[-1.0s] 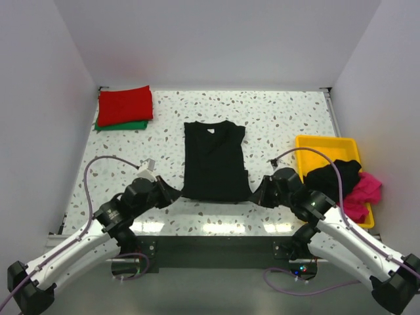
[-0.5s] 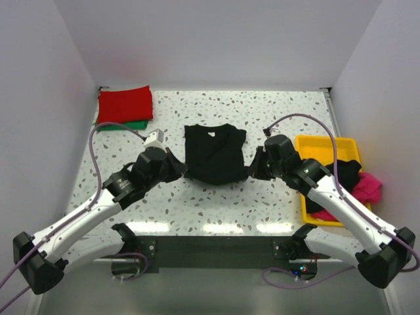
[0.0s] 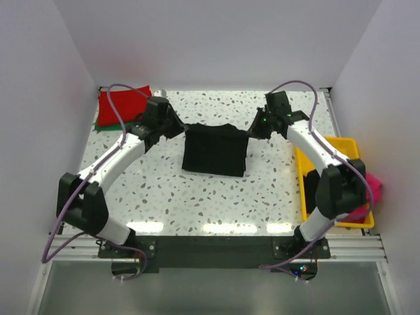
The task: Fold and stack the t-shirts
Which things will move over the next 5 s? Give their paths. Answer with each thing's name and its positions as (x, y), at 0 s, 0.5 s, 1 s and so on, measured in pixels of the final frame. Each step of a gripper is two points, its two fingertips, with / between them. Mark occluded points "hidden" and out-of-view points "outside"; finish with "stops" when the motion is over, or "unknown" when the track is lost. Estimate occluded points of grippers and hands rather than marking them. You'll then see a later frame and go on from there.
black t-shirt: (215, 150) (216, 135) (216, 135) (216, 135) (216, 135) (216, 135) (208, 131) (185, 122) (169, 113) (154, 103) (145, 94)
robot's left gripper: (187, 127)/(187, 126) (184, 111)/(187, 109) (176, 113)/(184, 107) (180, 128)/(190, 122) (182, 134)/(192, 130) (190, 130)/(195, 129) (186, 125)/(186, 125) (156, 106)/(157, 106) (146, 93)/(146, 93) (138, 80)/(139, 80) (134, 70)/(134, 70)
robot's right gripper: (247, 134)/(247, 134) (242, 116)/(245, 118) (246, 109)/(258, 115) (237, 132)/(250, 135) (242, 135)/(244, 136) (240, 134)/(243, 135) (239, 137)/(253, 141) (231, 177)/(245, 178) (225, 176)/(239, 176) stops

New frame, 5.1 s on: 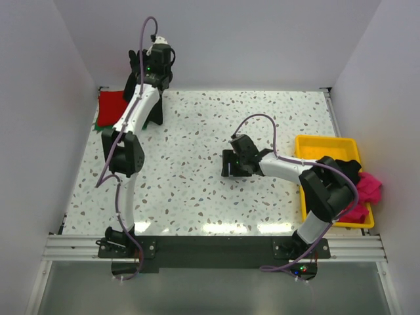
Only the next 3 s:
black t-shirt: (144, 93) (138, 86) (131, 88) (121, 100) (117, 106) stops
robot's left gripper: (133, 69)/(134, 69) (129, 60)/(129, 60) (117, 63)/(117, 63) (95, 84)/(112, 83) (106, 82)/(124, 75) (163, 125)/(182, 122) (176, 160)/(195, 160)
robot's right gripper: (222, 175)/(236, 175) (222, 175)/(236, 175) (222, 175)/(235, 175) (221, 174)/(235, 174) (221, 174)/(235, 174) (226, 169)/(240, 168) (240, 161)/(256, 161)

